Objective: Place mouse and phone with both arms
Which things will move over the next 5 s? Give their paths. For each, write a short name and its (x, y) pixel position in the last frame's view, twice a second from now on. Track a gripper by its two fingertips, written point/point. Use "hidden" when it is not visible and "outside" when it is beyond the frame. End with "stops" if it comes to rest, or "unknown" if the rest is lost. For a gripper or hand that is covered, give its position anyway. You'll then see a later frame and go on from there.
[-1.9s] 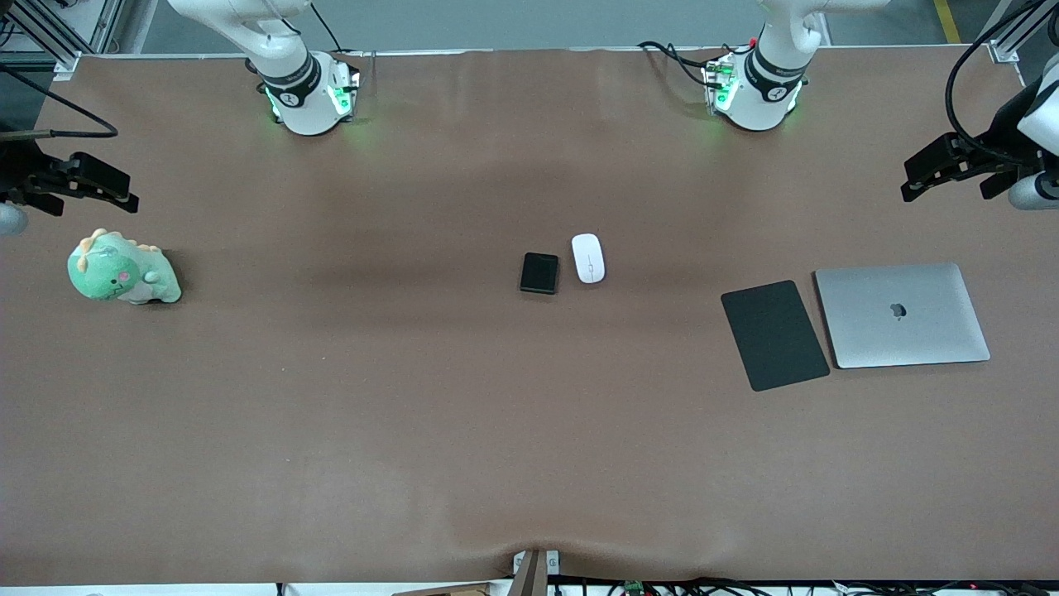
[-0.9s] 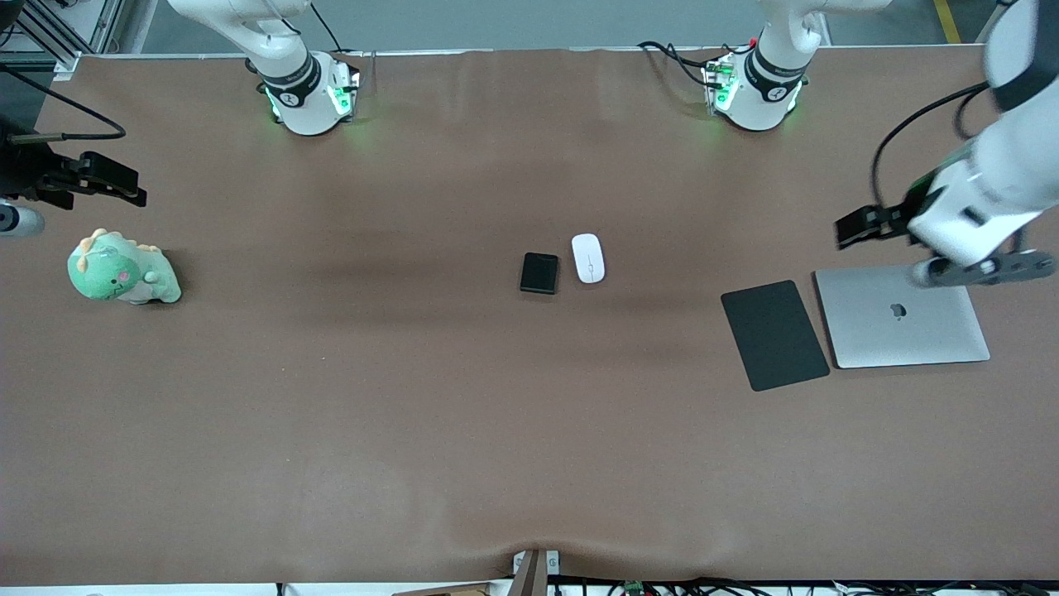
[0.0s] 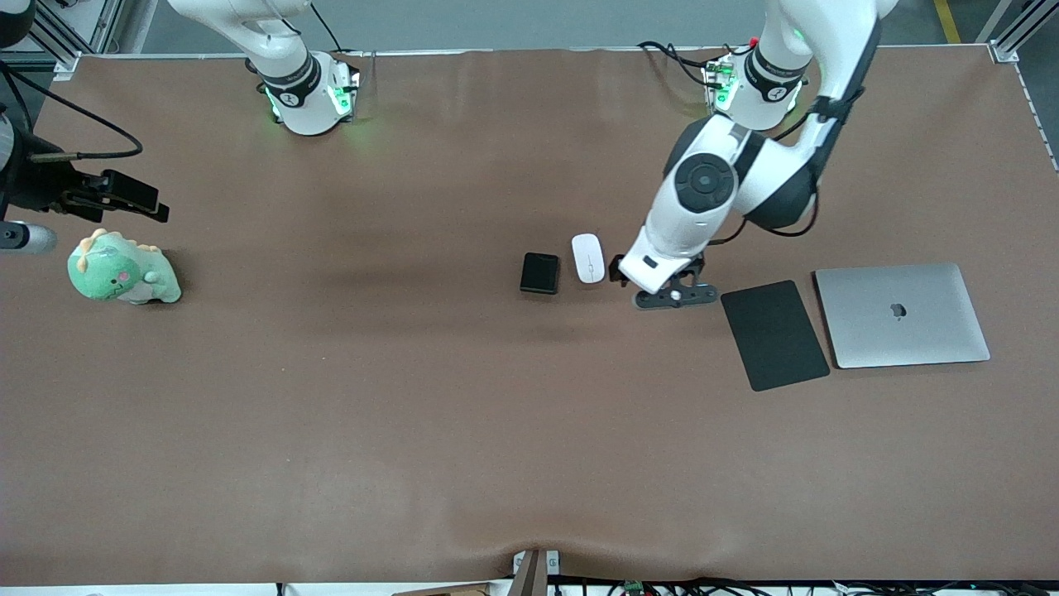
white computer mouse: (587, 257) hidden hidden hidden hidden (707, 303) (742, 312) (769, 323) (772, 332) stops
robot's left gripper: (625, 282)/(672, 278) (579, 276)/(618, 272) (575, 272)/(610, 268) (568, 268)/(599, 264) (570, 268)/(596, 264) (642, 298)/(671, 293) (744, 328)/(774, 324) (755, 335)/(783, 330) (762, 346)/(789, 340) (764, 353)/(790, 347) (767, 361)/(808, 351)
robot's right gripper: (105, 216)/(166, 216) (150, 222)/(200, 232) (239, 246)/(289, 261) (313, 281)/(361, 292) (399, 290)/(447, 295) (446, 292)/(492, 297) (485, 289)/(528, 292) (510, 279)/(552, 281) (514, 281)/(556, 285) stops

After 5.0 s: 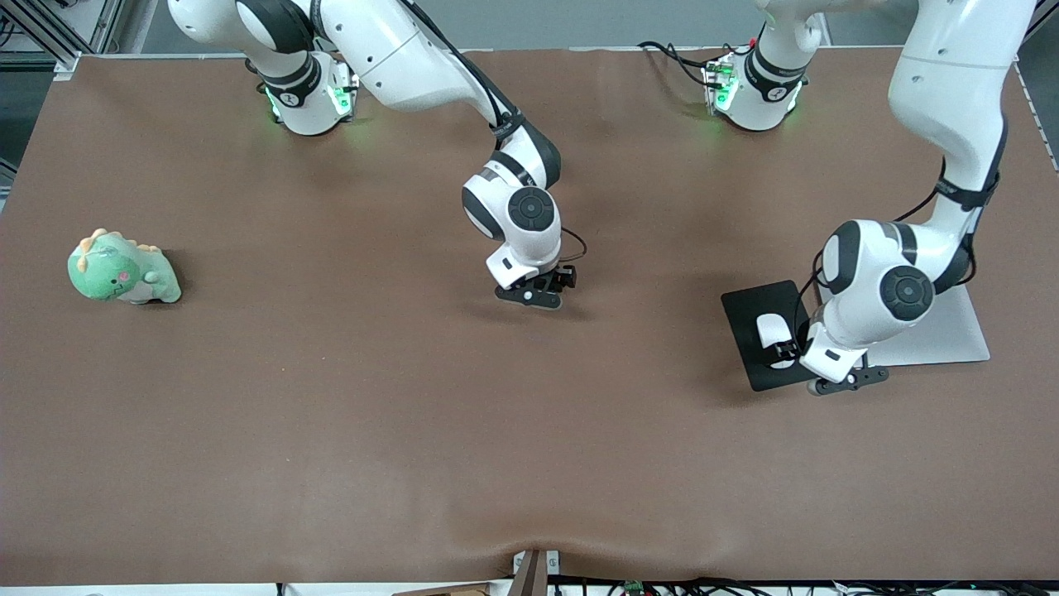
small black phone: (539, 273) (539, 273) (517, 286) (433, 304) (333, 306) (233, 308) (204, 309) stops
robot's left gripper: (767, 361)/(809, 351) (838, 337)/(891, 324) (901, 258)/(971, 248) (890, 215)/(964, 209) (897, 201)/(972, 195) (897, 201)/(970, 195) (900, 203)/(972, 197) (926, 199)/(998, 190) stops
robot's right gripper: (520, 280)/(560, 287) (526, 281)/(559, 286) (500, 302)/(535, 308) (392, 319)/(434, 324) (263, 309)/(305, 314) (195, 320)/(234, 322) (187, 316)/(222, 321) (178, 319)/(212, 323) (183, 315)/(216, 320) (180, 317)/(220, 321) (166, 324)/(211, 325)

